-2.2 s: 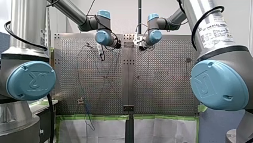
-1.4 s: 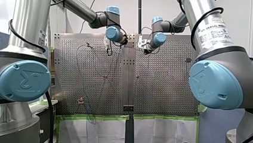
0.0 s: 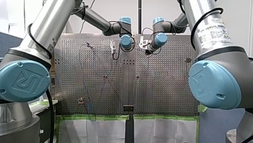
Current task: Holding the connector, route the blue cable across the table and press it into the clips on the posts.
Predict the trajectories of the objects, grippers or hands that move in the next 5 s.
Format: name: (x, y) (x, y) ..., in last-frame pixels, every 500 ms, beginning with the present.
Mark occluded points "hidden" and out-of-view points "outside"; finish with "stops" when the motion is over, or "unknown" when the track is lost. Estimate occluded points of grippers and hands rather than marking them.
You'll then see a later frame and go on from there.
blue cable: (101, 77) (101, 77) (102, 77) (102, 77) (103, 77) (104, 76) (105, 75) (105, 74) stops
robot's left gripper: (128, 46) (128, 46) (128, 47) (129, 53) (131, 65) (130, 79) (133, 75) (135, 78) (132, 76) (132, 82) (131, 77)
robot's right gripper: (147, 52) (147, 52) (147, 52) (148, 59) (150, 66) (152, 73) (152, 76) (153, 76) (155, 77) (158, 75) (161, 74)

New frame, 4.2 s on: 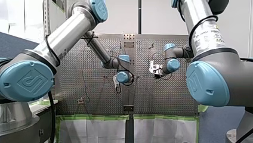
robot's left gripper: (133, 77) (131, 81) (131, 78) (132, 79) (132, 75) (137, 73) (146, 74) (152, 81) (151, 85) (153, 89) (154, 84)
robot's right gripper: (156, 76) (159, 76) (162, 74) (162, 74) (161, 75) (162, 75) (165, 75) stops

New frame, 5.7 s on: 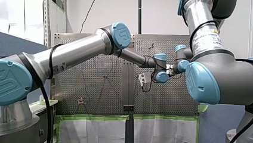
blue cable: (108, 73) (108, 73) (108, 73) (108, 73) (109, 72) (110, 69) (111, 67) (112, 65) (112, 64) stops
robot's left gripper: (151, 74) (150, 77) (148, 79) (148, 80) (149, 78) (151, 65) (150, 58) (149, 49) (147, 49) (143, 49) (145, 50)
robot's right gripper: (165, 75) (165, 75) (165, 75) (165, 75) (164, 74) (162, 64) (163, 54) (163, 43) stops

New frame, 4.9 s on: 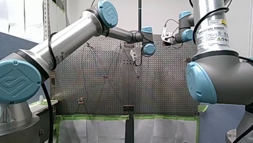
robot's left gripper: (144, 50) (145, 52) (146, 54) (148, 50) (150, 44) (140, 38) (138, 30) (137, 35) (133, 43) (132, 49) (130, 54)

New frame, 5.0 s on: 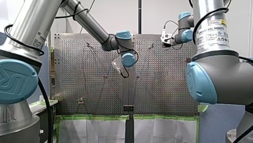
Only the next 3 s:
robot's left gripper: (130, 54) (127, 59) (123, 64) (119, 68) (117, 70) stops

